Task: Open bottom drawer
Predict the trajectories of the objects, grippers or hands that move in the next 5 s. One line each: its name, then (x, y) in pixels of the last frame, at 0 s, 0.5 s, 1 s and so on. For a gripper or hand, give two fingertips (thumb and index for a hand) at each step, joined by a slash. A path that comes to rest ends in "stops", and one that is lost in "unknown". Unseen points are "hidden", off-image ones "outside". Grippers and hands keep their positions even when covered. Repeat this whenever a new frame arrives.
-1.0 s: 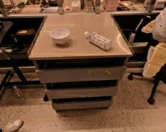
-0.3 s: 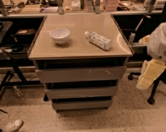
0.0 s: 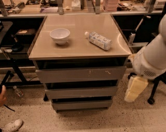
robot gripper with yellow fingers: (128, 100)/(129, 57) (119, 115)/(120, 76) (117, 118)/(119, 80) (109, 123)/(111, 89) (100, 127)/(103, 99) (96, 126)/(100, 100) (92, 126)/(96, 102) (90, 125)/(94, 102) (88, 125)/(93, 103) (87, 123)/(92, 102) (87, 120)/(92, 100)
human hand: (4, 86)/(1, 94) outside (0, 93)/(0, 99) outside outside outside outside outside outside outside outside

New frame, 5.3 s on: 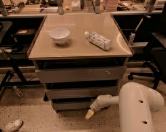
gray drawer: (82, 104) (82, 104) (82, 104) (82, 104) (82, 105) (82, 107) (82, 109) (83, 111) (83, 111) (83, 113) (83, 115)
robot gripper with yellow fingers: (87, 118)/(92, 99) (86, 118)/(92, 99) (86, 118)/(91, 99) (86, 119)/(91, 101) (87, 122)/(92, 103) (87, 124)/(93, 105) (88, 127)/(93, 107) (88, 130)/(94, 110) (87, 130)/(93, 110) (89, 131)/(94, 113) (91, 131)/(96, 116)

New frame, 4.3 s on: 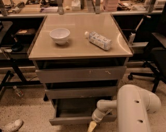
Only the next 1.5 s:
gray drawer: (83, 112) (83, 114) (83, 116) (83, 117)
robot gripper with yellow fingers: (88, 131)/(94, 112) (90, 131)/(95, 115) (92, 131)/(97, 119) (94, 131)/(99, 121)

